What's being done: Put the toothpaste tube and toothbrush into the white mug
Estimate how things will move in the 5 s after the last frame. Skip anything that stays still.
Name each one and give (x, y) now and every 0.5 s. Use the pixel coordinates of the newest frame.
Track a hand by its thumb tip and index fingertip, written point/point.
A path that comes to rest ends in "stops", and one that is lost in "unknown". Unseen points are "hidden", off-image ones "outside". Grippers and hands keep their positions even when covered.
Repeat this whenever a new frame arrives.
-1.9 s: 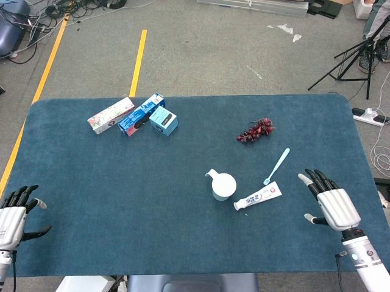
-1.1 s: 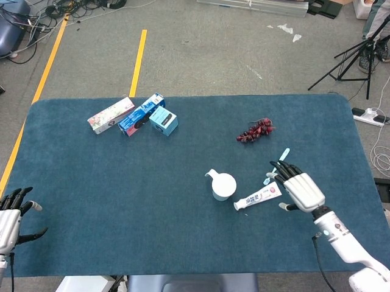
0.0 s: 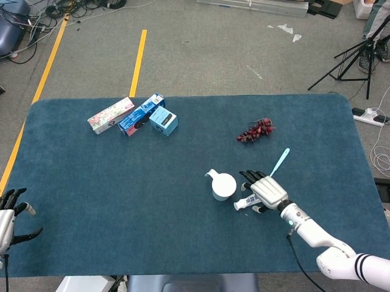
white toothpaste tube: (258, 196) (258, 196) (259, 198) (262, 194) (261, 188) (254, 181) (241, 177) (234, 177) (230, 180) (229, 182) (227, 184)
right robot hand: (253, 208)/(243, 189) (251, 207)/(246, 195) (252, 206)/(249, 198) (259, 200)/(256, 191) (263, 193)/(260, 182) (257, 187)/(254, 176) (242, 183)/(239, 171) (236, 182)/(232, 171) (232, 185)/(228, 174) (230, 186)/(227, 175) (229, 189)/(224, 176)

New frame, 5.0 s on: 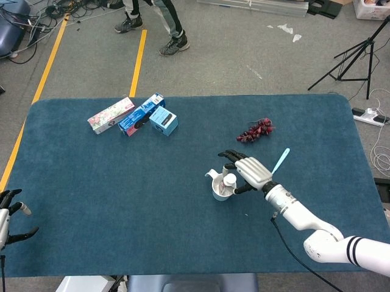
right robot hand: (229, 189)/(224, 176) (226, 189)/(221, 176) (226, 190)/(222, 176) (227, 190)/(221, 175) (228, 190)/(218, 173) (230, 190)/(217, 163) (233, 188)/(219, 155) (246, 184)/(234, 149) (267, 179)/(258, 142) (277, 176)/(269, 141) (278, 179)/(270, 152)

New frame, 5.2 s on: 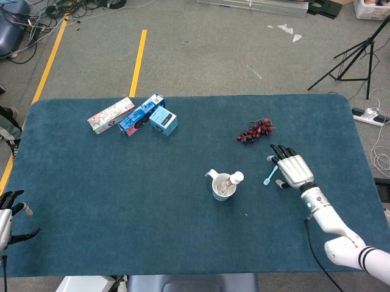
right robot hand: (276, 181)/(268, 159) (272, 187)/(259, 155) (267, 185)/(254, 153) (261, 183)/(248, 151) (257, 180)/(244, 148) (265, 181)/(253, 148) (263, 181)/(251, 149) (258, 178)/(247, 145) (276, 172)/(265, 141) (283, 173)/(277, 153) (277, 172)/(272, 158)

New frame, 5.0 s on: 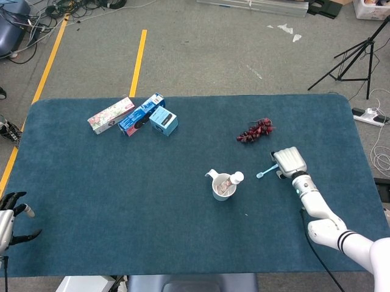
light blue toothbrush: (277, 166) (277, 166) (277, 166) (277, 167) (277, 168) (278, 166) (277, 158) (270, 156) (258, 162) (247, 166) (236, 173)
right robot hand: (277, 172)/(272, 158) (274, 173)/(271, 162) (275, 172)/(272, 164) (275, 171)/(273, 165) (275, 171)/(274, 165) (277, 169)/(276, 163) (275, 162)/(275, 155) (266, 160)/(267, 153) (255, 166)/(253, 159) (246, 171)/(243, 163) (236, 178)/(232, 171)

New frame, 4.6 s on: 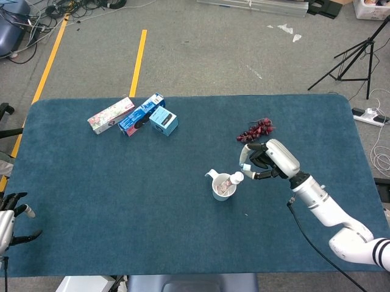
light blue toothbrush: (244, 166) (234, 175) (227, 181) stops
right robot hand: (244, 172)/(241, 164) (233, 180)/(230, 172) (227, 186)/(224, 178) (225, 188)/(222, 180) (224, 187)/(221, 180) (225, 185)/(223, 178) (226, 184)/(223, 177) (225, 185)/(222, 178) (223, 186)/(219, 179) (223, 186)/(220, 180) (226, 188)/(223, 180)

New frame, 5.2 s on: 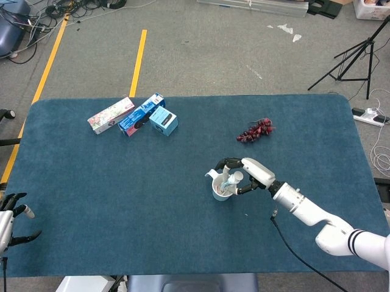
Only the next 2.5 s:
light blue toothbrush: (227, 183) (225, 194) stops
left robot hand: (41, 231)/(34, 217) (41, 231)/(34, 217) (42, 231)/(34, 217) (45, 226)/(37, 213) (48, 221)/(39, 208) (49, 217)/(41, 204)
right robot hand: (227, 189)/(225, 180) (229, 189)/(220, 178) (238, 184)/(229, 169) (277, 187)/(271, 169) (304, 194)/(302, 174) (311, 203)/(310, 182)

